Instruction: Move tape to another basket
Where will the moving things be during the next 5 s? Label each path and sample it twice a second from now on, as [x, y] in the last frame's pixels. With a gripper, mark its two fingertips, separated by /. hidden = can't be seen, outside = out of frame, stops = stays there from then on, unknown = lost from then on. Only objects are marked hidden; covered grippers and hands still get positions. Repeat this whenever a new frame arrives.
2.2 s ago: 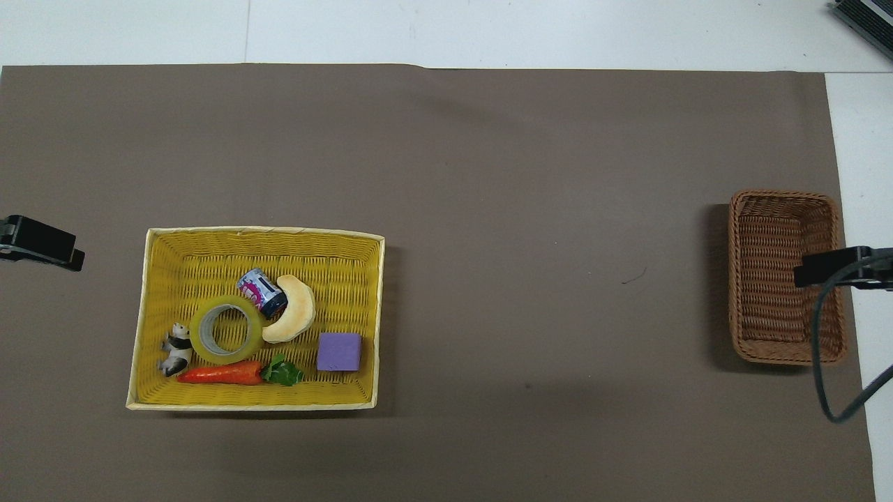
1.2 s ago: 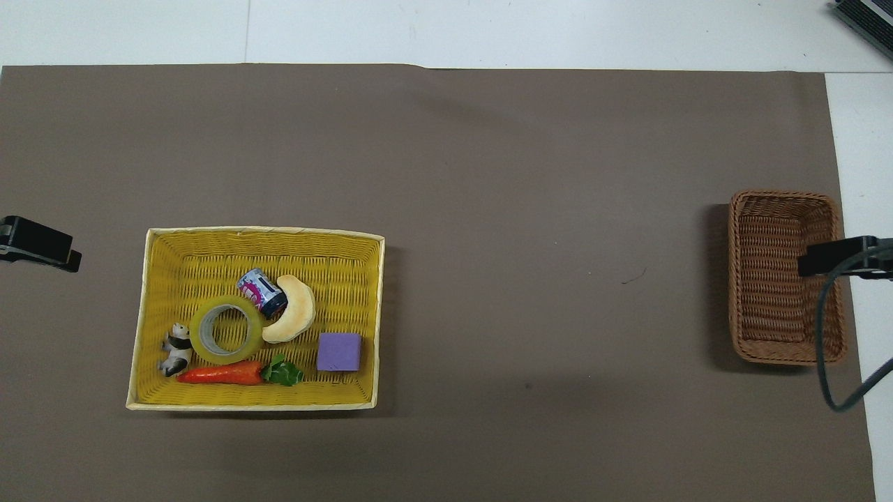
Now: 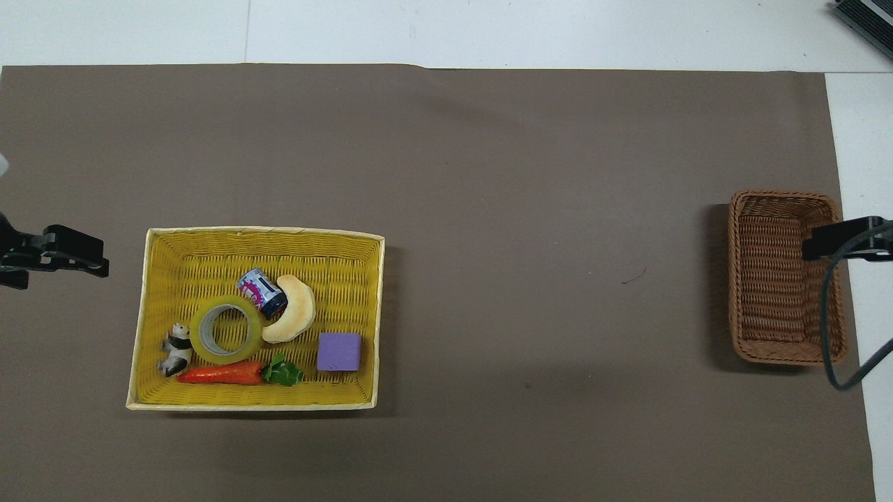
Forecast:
yellow tape roll: [226, 329] [226, 329] [226, 329] [226, 329] [232, 330] [222, 323] [195, 304] [212, 288] [262, 285] [339, 291] [433, 298]
robot's left gripper: [102, 267]/[25, 280] [128, 272]/[59, 293] [164, 290]/[105, 320] [212, 318]/[160, 344] [229, 342]/[206, 352] [209, 337]/[196, 342] [170, 312]/[156, 317] [187, 292]/[173, 296] [267, 297]/[254, 301] [374, 303]/[360, 308] [438, 310]/[423, 316]
robot's right gripper: outside/[809, 250] outside/[811, 250] outside/[811, 250] outside/[811, 250] outside/[811, 250] outside/[811, 250] [879, 256]/[798, 250] [792, 256]/[730, 247] [656, 251]/[605, 242] [564, 267]/[518, 254] [518, 287]/[469, 277]

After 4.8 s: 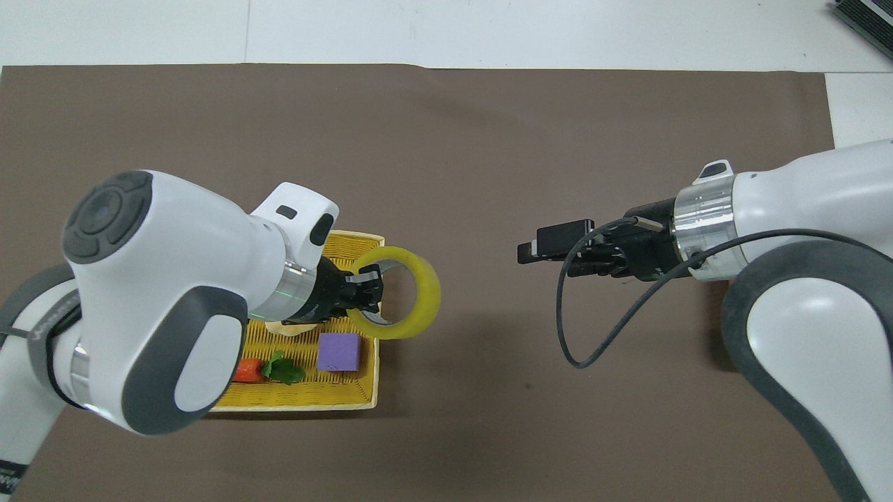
yellow tape roll: [393, 293] [468, 302] [488, 298] [497, 281] [625, 251] [750, 250] [781, 252] [801, 262] [799, 274] [788, 275] [788, 274]
robot's left gripper: [417, 309]/[403, 315] [452, 308]/[437, 314] [468, 303]/[453, 309] [480, 289]/[421, 316] [378, 258]/[323, 294] [231, 235]/[175, 257] [153, 236]/[78, 241] [126, 236]/[49, 236] [122, 229]/[45, 228] stops
robot's right gripper: [535, 278]/[487, 266] [522, 287]/[474, 282] [503, 287]/[484, 284] [533, 274]/[532, 274] [633, 257]/[633, 257] [754, 260]/[753, 260] [788, 259]/[787, 258] [803, 274]/[802, 274] [798, 276]/[797, 276] [792, 278]/[786, 277] [819, 268]/[792, 263]

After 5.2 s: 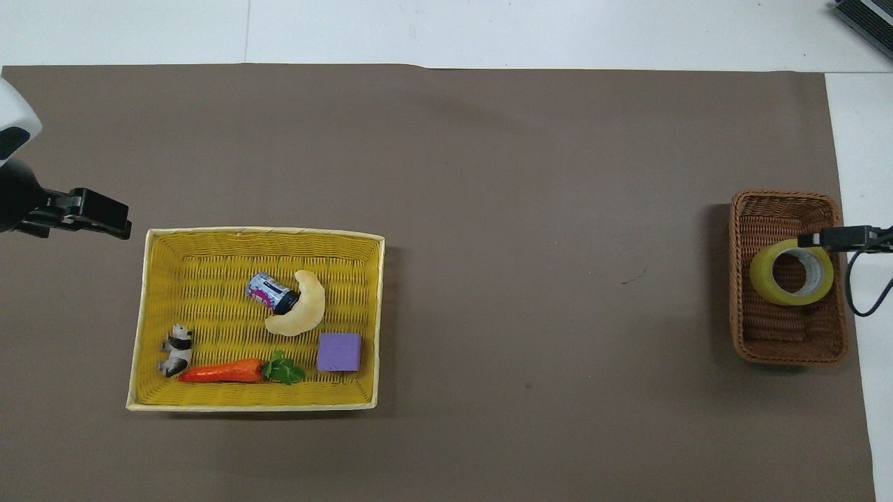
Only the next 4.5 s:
robot's right gripper: [830, 245]/[799, 240] [829, 184]/[779, 182] [792, 183]/[730, 176] [813, 213]/[741, 196] outside/[825, 236] outside/[812, 254] outside/[821, 260] outside/[820, 280] outside/[819, 285] outside/[822, 290]

